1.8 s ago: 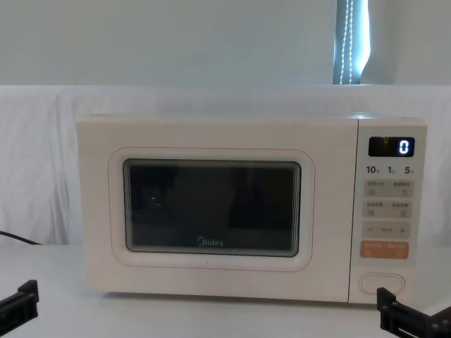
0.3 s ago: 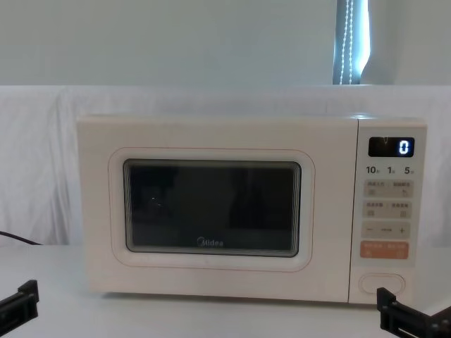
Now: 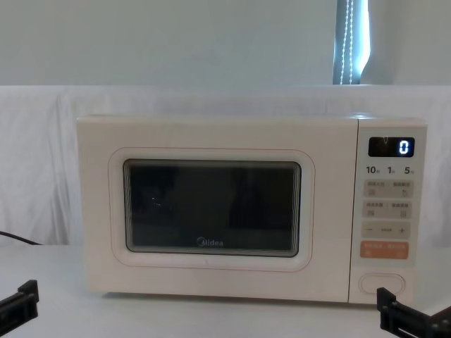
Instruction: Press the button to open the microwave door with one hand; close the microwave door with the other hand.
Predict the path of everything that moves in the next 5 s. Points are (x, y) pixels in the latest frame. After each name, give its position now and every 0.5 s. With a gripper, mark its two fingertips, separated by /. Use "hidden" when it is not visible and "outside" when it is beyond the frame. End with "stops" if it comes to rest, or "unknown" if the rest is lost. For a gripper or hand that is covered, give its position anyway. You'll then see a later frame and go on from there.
right gripper: (383, 297)/(450, 287) (383, 297)/(450, 287) (396, 294)/(443, 286) (412, 292)/(433, 287) (417, 290)/(428, 288) (415, 287)/(423, 286) (403, 282)/(411, 281) (396, 282)/(403, 281) (391, 282)/(399, 281) (383, 283)/(391, 281) (379, 284)/(386, 283)

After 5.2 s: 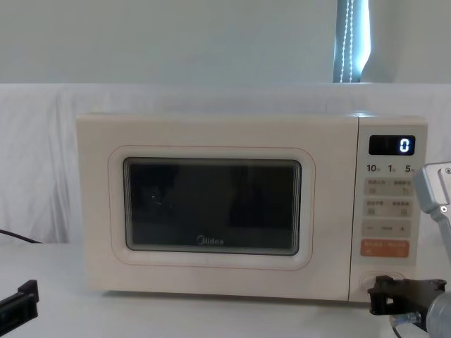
cream microwave door with dark window: (217, 208) (217, 208) (217, 208) (217, 208) (218, 208) (214, 225) (156, 233) (108, 231) stops
right gripper: (378, 284)/(386, 283) (377, 284)/(385, 283) (377, 284)/(385, 283) (377, 284)/(385, 282) (378, 283)/(385, 282) (376, 281)/(384, 280) (376, 280)/(384, 278) (379, 280)/(387, 279) (392, 283)/(400, 282) (421, 276)/(428, 275) (445, 274)/(450, 273)

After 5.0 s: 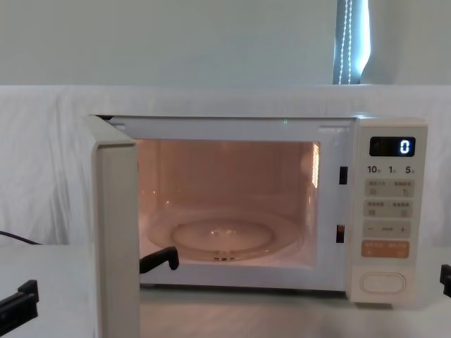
left gripper: (32, 290)/(0, 286) (32, 290)/(0, 286) (32, 290)/(0, 286) (32, 290)/(0, 286) (32, 290)/(0, 286) (32, 290)/(0, 286) (32, 290)/(0, 286) (29, 290)/(0, 285) (16, 289)/(0, 285) outside outside

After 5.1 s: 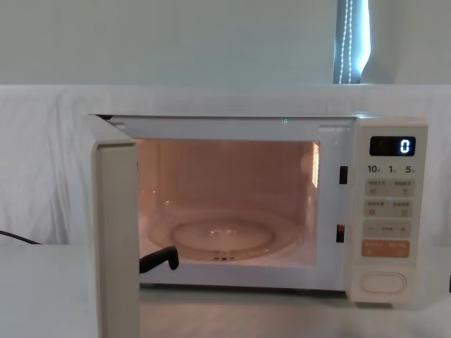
cream microwave door with dark window: (108, 231) (108, 231) (108, 231) (108, 231) (126, 232) (158, 233) (192, 232) (211, 227) (218, 220) (221, 214) (220, 210)
left gripper: outside outside (20, 176)/(16, 174) (46, 177)/(42, 175) (90, 175)/(86, 172) (134, 165)/(130, 162) (177, 153)/(173, 150) (204, 144)/(198, 141) (211, 151)/(205, 147) (219, 149)/(212, 146) (222, 146)/(214, 142)

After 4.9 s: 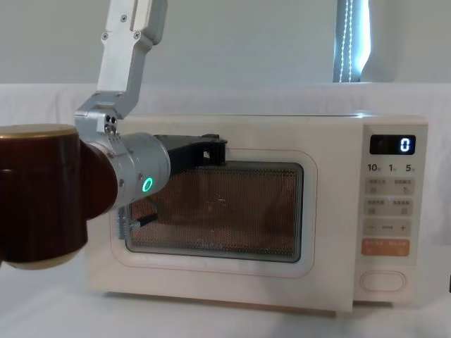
left gripper: (222, 146)/(214, 142) (220, 146)/(212, 143) (220, 148)/(212, 144) (221, 148)/(213, 145) (222, 149)/(214, 145) (215, 146)/(209, 143) (180, 151)/(158, 148) (164, 156)/(115, 151) (139, 202)/(75, 196) (116, 250)/(48, 246) (96, 288)/(27, 284)

